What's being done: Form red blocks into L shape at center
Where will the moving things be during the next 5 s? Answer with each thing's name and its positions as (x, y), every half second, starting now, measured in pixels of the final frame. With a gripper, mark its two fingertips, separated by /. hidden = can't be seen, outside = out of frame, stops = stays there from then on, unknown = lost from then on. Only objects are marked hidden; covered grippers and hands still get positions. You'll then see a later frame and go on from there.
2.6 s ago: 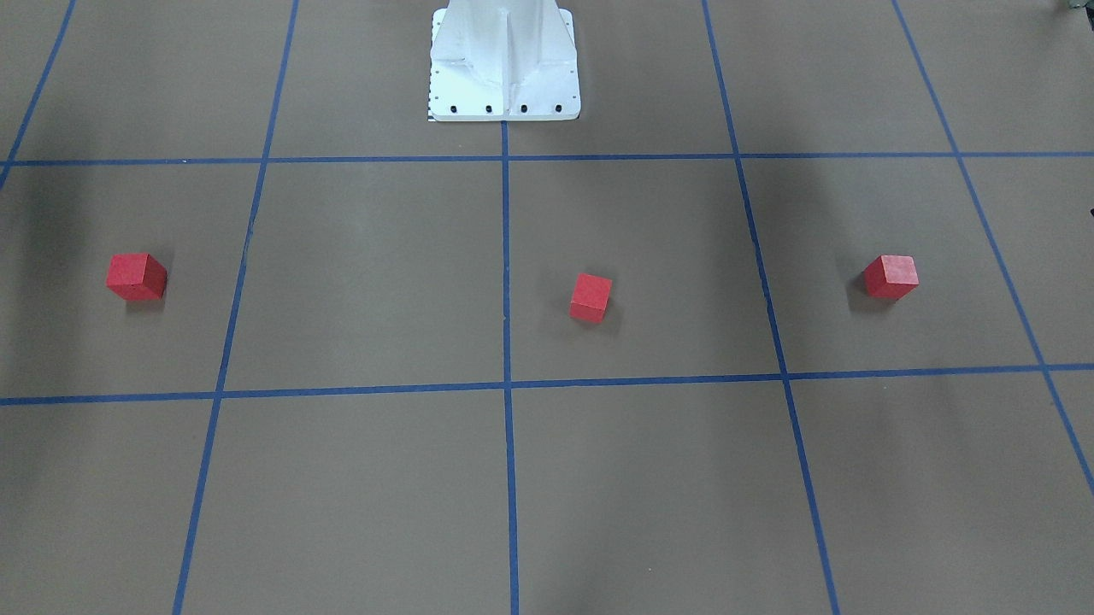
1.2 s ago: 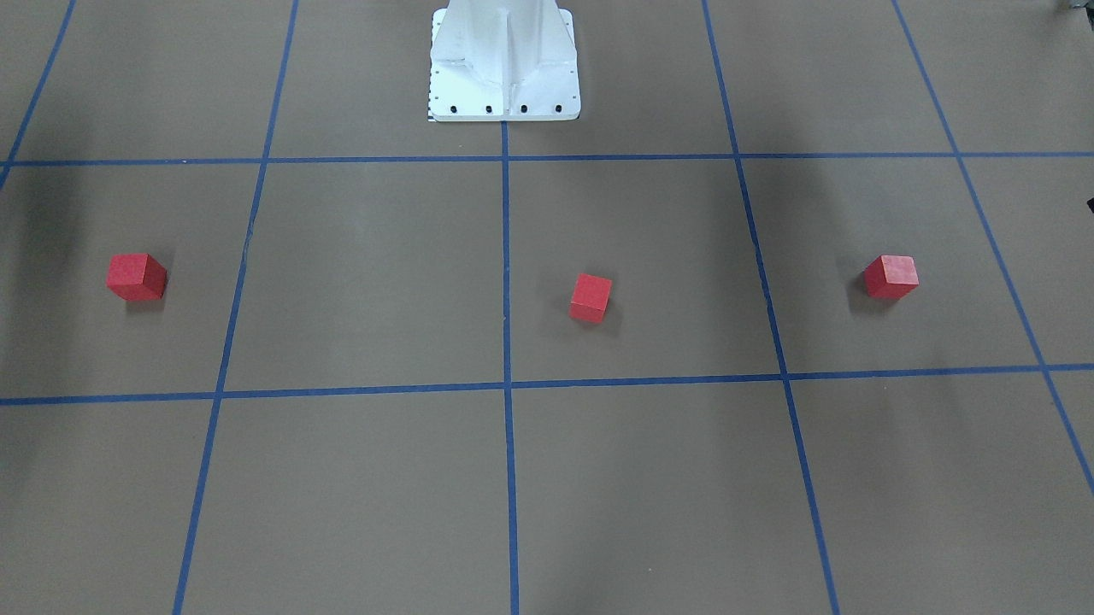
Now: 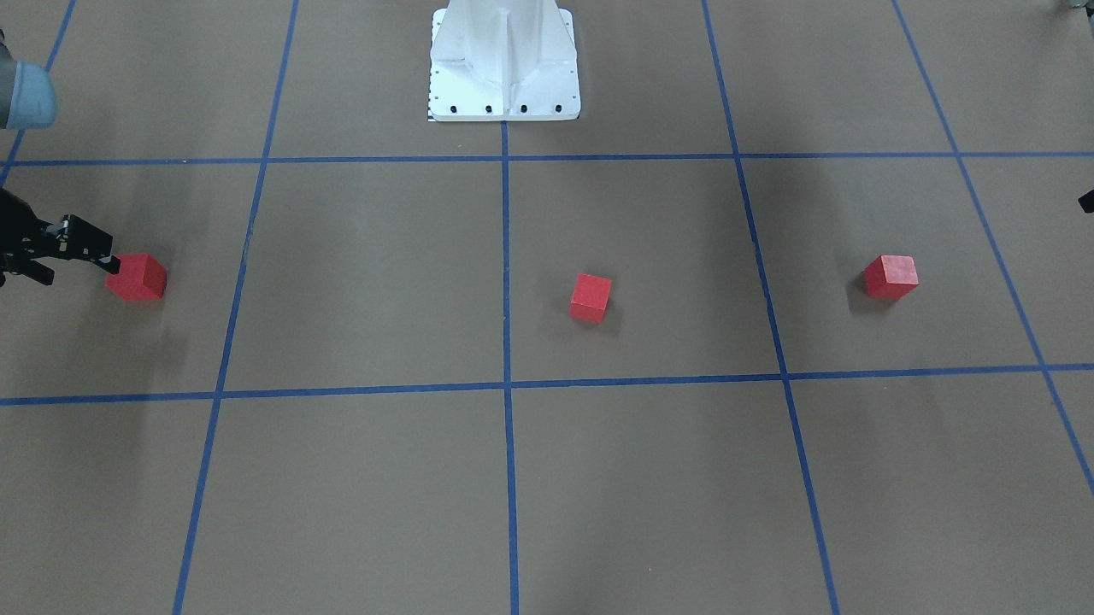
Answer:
red cube block: (137, 277) (137, 277) (137, 277) (167, 276) (275, 271) (383, 267) (439, 265) (485, 262) (503, 262) stops
robot's left gripper: outside/(1086, 206) outside/(1086, 206) outside/(1086, 206) outside/(1085, 206) outside/(1078, 201) outside/(1073, 201) outside/(1063, 204) stops
robot's right gripper: (118, 269)/(56, 280) (149, 267)/(90, 275) (161, 266)/(106, 274) (152, 268)/(116, 273) (202, 277)/(166, 284) (392, 263)/(356, 266) (506, 255)/(470, 256) (519, 257)/(485, 257) (522, 256)/(488, 255) (525, 258)/(492, 257) (529, 260)/(496, 260)

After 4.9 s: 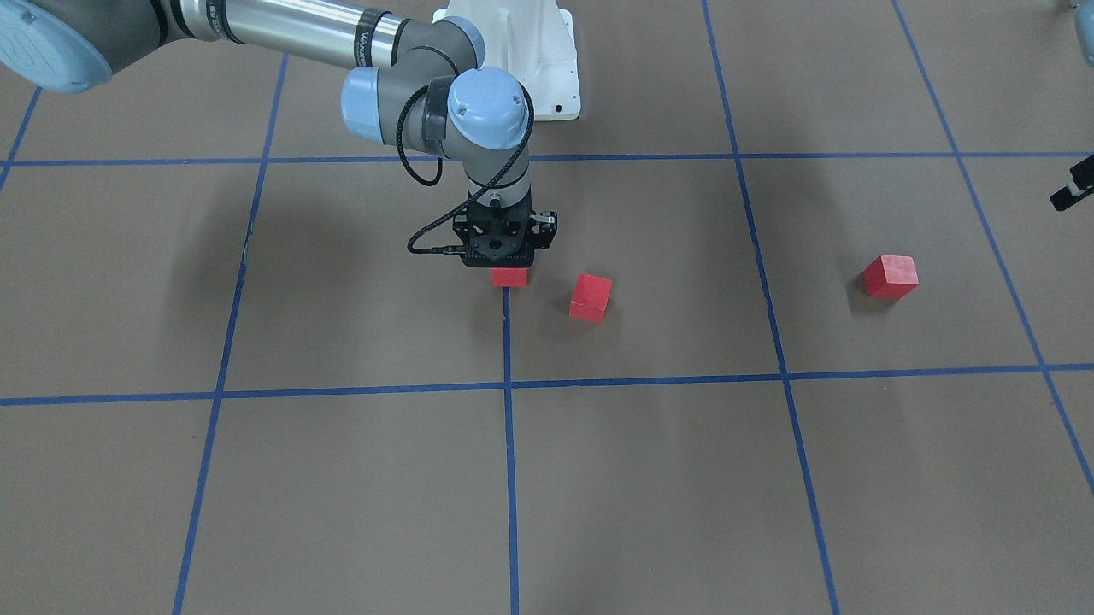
robot's left gripper: outside/(1058, 204) outside/(1058, 204) outside/(1058, 204) (1087, 207)/(1032, 202) (898, 236)/(844, 223) (706, 260)/(650, 245) (639, 275)/(581, 252) (631, 295)/(573, 273) (617, 312)/(561, 292) (615, 310)/(560, 293) (609, 317)/(576, 307)
robot's right gripper: (528, 260)/(495, 260) (527, 261)/(494, 260) (531, 260)/(486, 259) (537, 250)/(477, 251) (426, 255)/(362, 256) (301, 273)/(234, 276) (275, 279)/(209, 281) (273, 280)/(207, 282) stops

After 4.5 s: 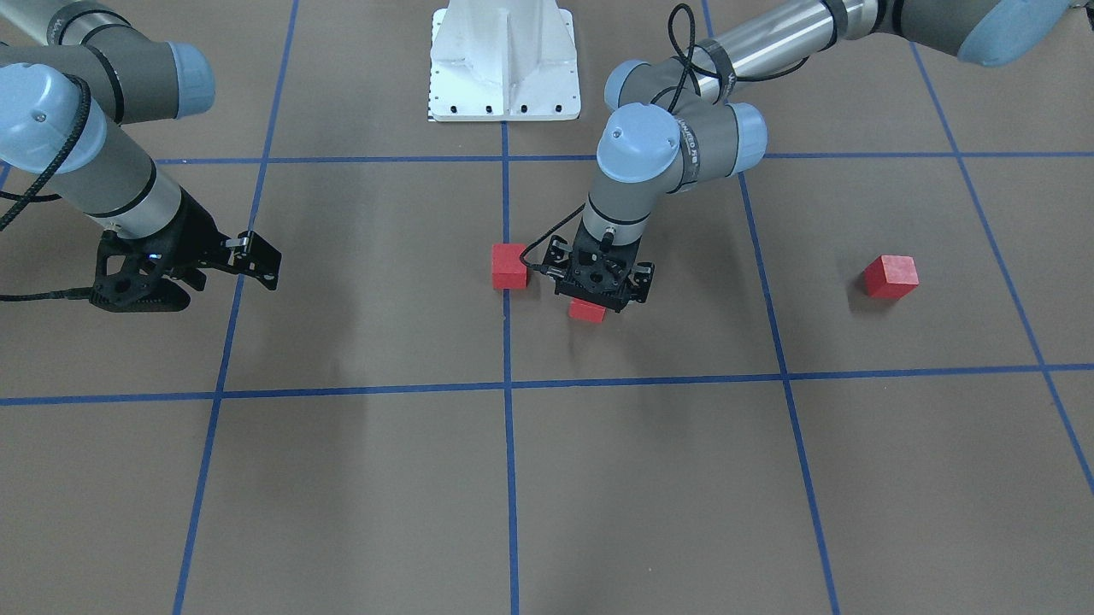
red cube block: (590, 297) (580, 305) (569, 312) (548, 311) (527, 309) (508, 307) (511, 304) (511, 302) (511, 299) stops
robot's left gripper: (615, 310)/(560, 293) (609, 317)/(576, 307) (581, 324)/(544, 320) (533, 319)/(497, 321) (525, 314)/(490, 316) (527, 313)/(492, 315) (528, 311)/(493, 312) (528, 310)/(493, 311) (529, 307)/(494, 309) (525, 302)/(491, 304) (523, 300)/(489, 301)

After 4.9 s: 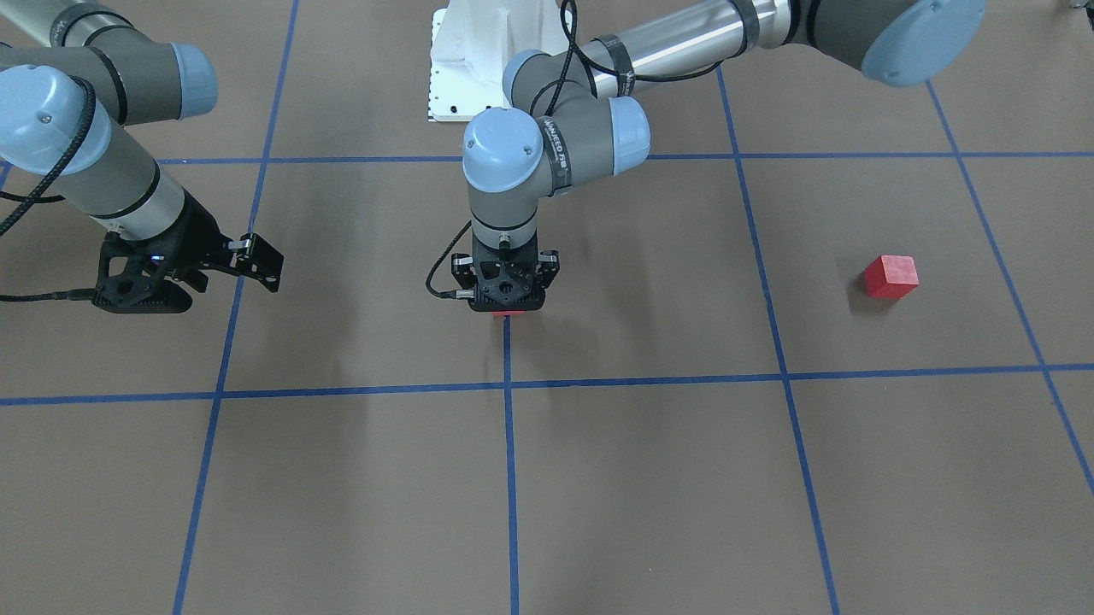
robot's left gripper: (523, 300)/(489, 301) (528, 299)/(494, 300) (540, 291)/(506, 292) (537, 287)/(503, 287) (534, 286)/(500, 286) (531, 283)/(498, 283) (531, 281)/(497, 281) (538, 276)/(480, 276) (583, 256)/(519, 251) (782, 257)/(716, 245) (924, 266)/(858, 257)

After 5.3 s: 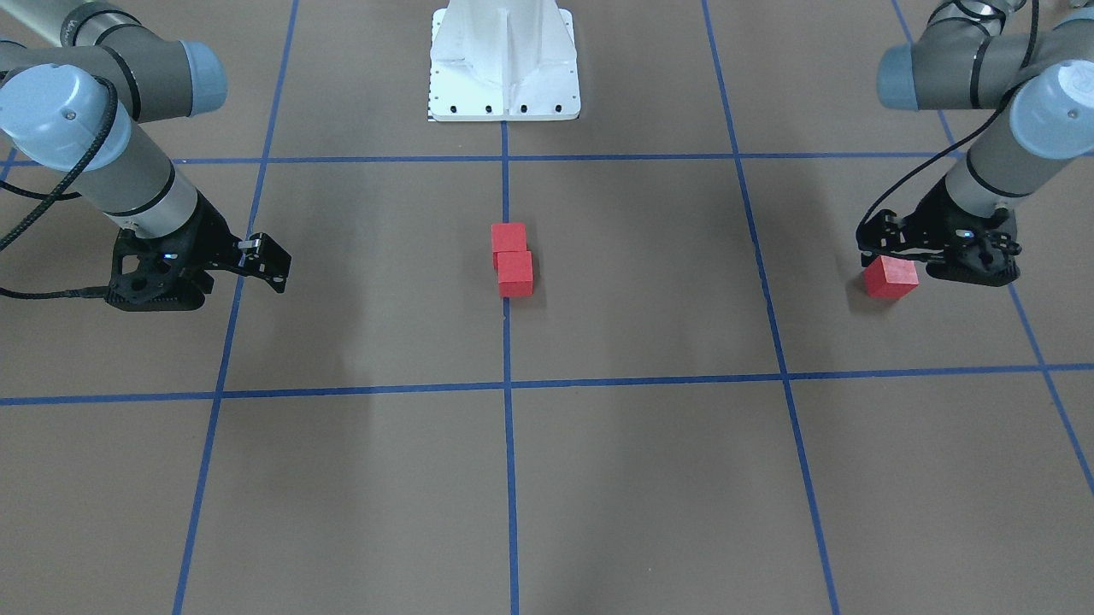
red cube block: (891, 277) (891, 277) (891, 277) (885, 275) (867, 268) (792, 263) (655, 262) (601, 263) (569, 264) (572, 267) (575, 271)
robot's left gripper: (935, 278)/(875, 271) (940, 283)/(884, 278) (937, 282)/(882, 280) (923, 279)/(869, 277) (899, 277)/(866, 275) (827, 261)/(791, 259) (651, 265)/(615, 265) (596, 268)/(560, 268) (577, 254)/(546, 269) (583, 253)/(571, 282) (580, 257)/(580, 289)
robot's right gripper: (283, 289)/(217, 291) (290, 288)/(224, 291) (294, 288)/(227, 291) (297, 287)/(231, 290) (298, 285)/(232, 289) (270, 296)/(202, 298) (194, 311)/(122, 312) (169, 311)/(97, 312) stops

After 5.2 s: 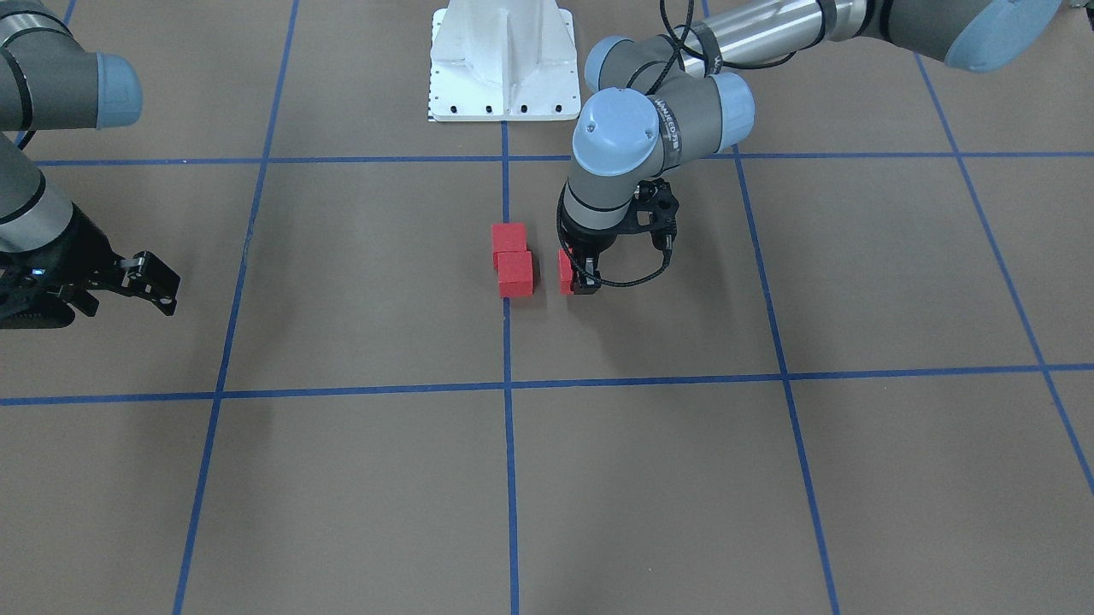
red cube block: (576, 272) (565, 267) (559, 266) (553, 266) (548, 266) stops
robot's left gripper: (574, 258)/(577, 289) (563, 253)/(568, 284) (554, 249)/(558, 280) (548, 252)/(551, 283) (547, 253)/(550, 284) (546, 252)/(549, 283) (545, 251)/(548, 281) (541, 248)/(544, 279) (540, 246)/(542, 278) (540, 235)/(544, 287) (540, 226)/(540, 279)

